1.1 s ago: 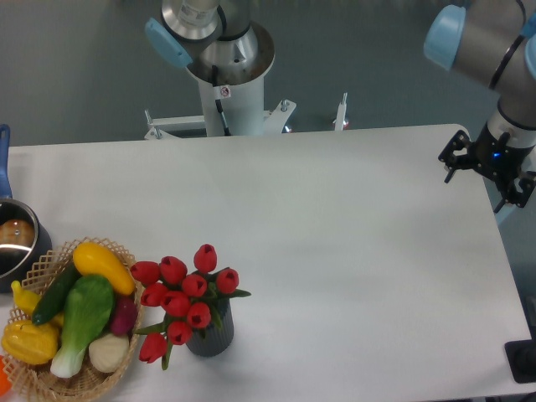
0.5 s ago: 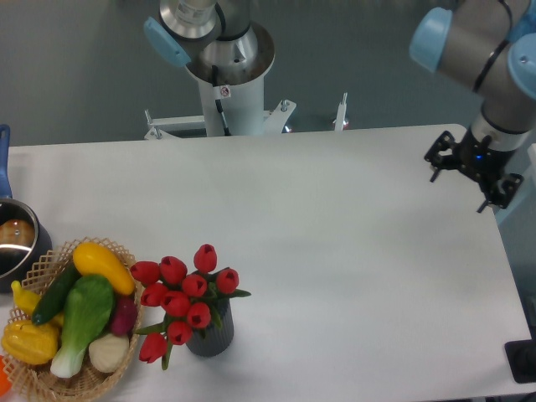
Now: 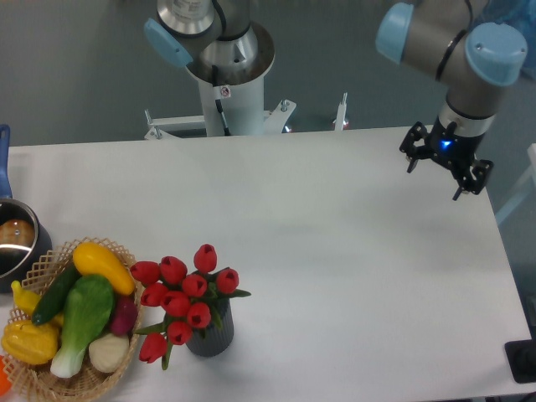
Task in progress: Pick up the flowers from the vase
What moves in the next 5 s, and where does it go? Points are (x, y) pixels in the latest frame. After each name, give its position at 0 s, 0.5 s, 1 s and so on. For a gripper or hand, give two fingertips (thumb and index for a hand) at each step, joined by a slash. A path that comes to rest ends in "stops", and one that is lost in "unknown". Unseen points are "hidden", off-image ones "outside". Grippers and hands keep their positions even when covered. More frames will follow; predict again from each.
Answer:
red tulip bouquet: (184, 301) (184, 301) (184, 301) (184, 301) (184, 302) (184, 302) (184, 302) (181, 302) (178, 300) (183, 296) (203, 281)
gripper: (453, 194)/(411, 170) (418, 198)/(375, 175) (357, 227)/(314, 201) (295, 264)/(255, 230) (262, 280)/(223, 239) (241, 296)/(206, 252) (232, 307)/(198, 262) (216, 306)/(187, 265) (196, 287)/(196, 287) (200, 284)/(200, 284) (214, 268)/(214, 268)

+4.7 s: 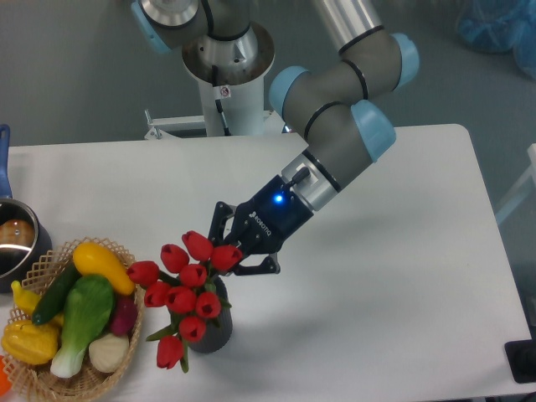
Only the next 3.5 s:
red tulip bouquet: (187, 292) (211, 275) (228, 255) (231, 238) (272, 238) (352, 246) (426, 251) (448, 250)
dark gray ribbed vase: (206, 315) (207, 310) (205, 303) (205, 298) (207, 296) (210, 293) (202, 268) (183, 238)
human hand: outside outside outside outside outside (187, 376)/(161, 348) (230, 299)/(174, 272) (213, 266)/(159, 247)
gripper: (203, 280)/(203, 280) (224, 261)/(224, 261) (239, 245)/(239, 245) (233, 230)/(233, 230) (259, 214)/(259, 214) (351, 235)/(351, 235) (423, 229)/(423, 229) (449, 215)/(449, 215)

